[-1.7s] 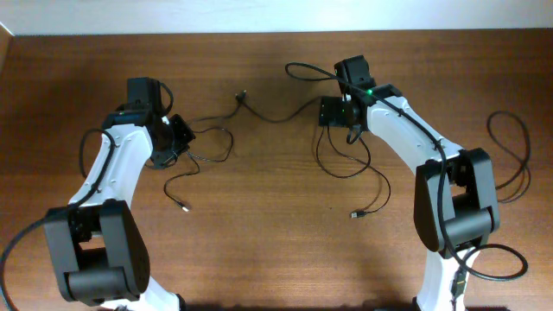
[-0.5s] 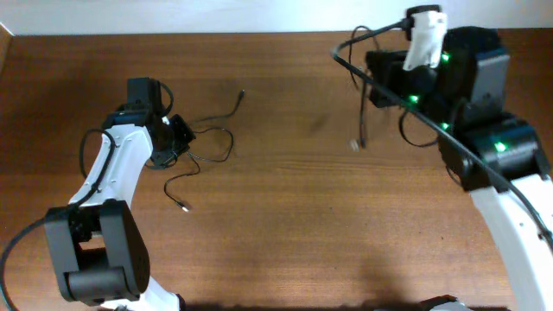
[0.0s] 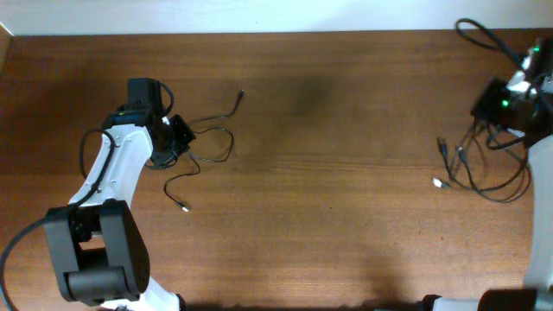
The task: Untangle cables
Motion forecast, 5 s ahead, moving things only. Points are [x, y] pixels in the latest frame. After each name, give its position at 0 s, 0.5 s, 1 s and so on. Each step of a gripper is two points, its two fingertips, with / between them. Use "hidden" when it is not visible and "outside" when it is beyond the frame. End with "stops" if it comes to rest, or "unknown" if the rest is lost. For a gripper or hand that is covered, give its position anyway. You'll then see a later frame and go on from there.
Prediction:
short thin black cable: [202, 152] [202, 152] [202, 152] [202, 152] [204, 151] [216, 153] [231, 158] [231, 161] [252, 155] [288, 145] [323, 135]
long black USB cable: [474, 159] [480, 172] [486, 186] [493, 200] stops
robot's left gripper: [185, 147]/[185, 147] [185, 147]/[185, 147] [185, 147]/[185, 147] [185, 147]/[185, 147] [187, 146]/[187, 146] [203, 142]/[203, 142] [188, 157]/[223, 142] [128, 176]/[163, 152] stops
robot's right gripper: [486, 103]/[487, 103] [514, 172]/[514, 172] [496, 157]/[530, 186] [489, 132]/[500, 169] [444, 125]/[462, 159] [342, 138]/[375, 152] [302, 150]/[336, 152] [210, 173]/[242, 155] [223, 182]/[224, 182] [222, 186]/[222, 186] [337, 126]/[337, 126]

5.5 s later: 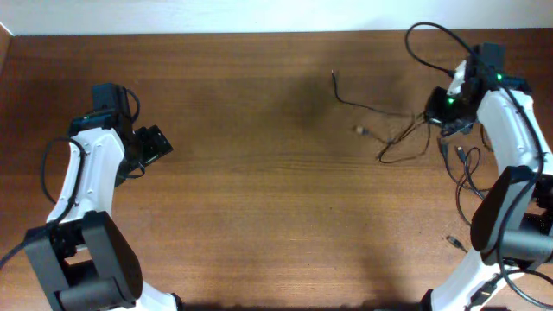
short thin black cable: [391, 129] [398, 136] [399, 137] [414, 154] stops
robot's left gripper: [127, 176]/[163, 153] [127, 176]/[163, 153] [127, 176]/[163, 153] [127, 176]/[163, 153] [127, 176]/[163, 153] [127, 176]/[163, 153] [127, 176]/[163, 153] [127, 176]/[163, 153] [127, 176]/[163, 153] [127, 176]/[163, 153] [93, 165]/[135, 135]
robot's right gripper: [426, 117]/[430, 119] [390, 109]/[424, 123] [368, 122]/[373, 121] [398, 138]/[425, 141] [391, 145]/[430, 149] [390, 147]/[428, 151] [416, 108]/[464, 111] [484, 155]/outside [452, 213]/[515, 216] stops

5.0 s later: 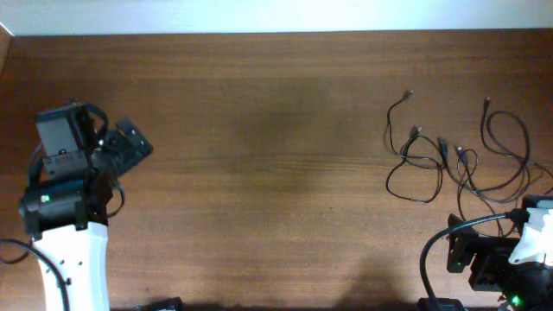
robot's left gripper: [93, 165]/[135, 135] [167, 188]/[202, 172] [172, 226]/[209, 215] [162, 195]/[205, 194] [155, 189]/[201, 190] stops
robot's right gripper: [452, 214]/[515, 217] [451, 214]/[515, 216] [452, 214]/[515, 216] [452, 214]/[515, 217] [452, 214]/[515, 216] [452, 214]/[515, 217] [455, 221]/[519, 222] [466, 225]/[534, 225] [458, 185]/[525, 184] [403, 188]/[450, 186] [400, 190]/[448, 184]

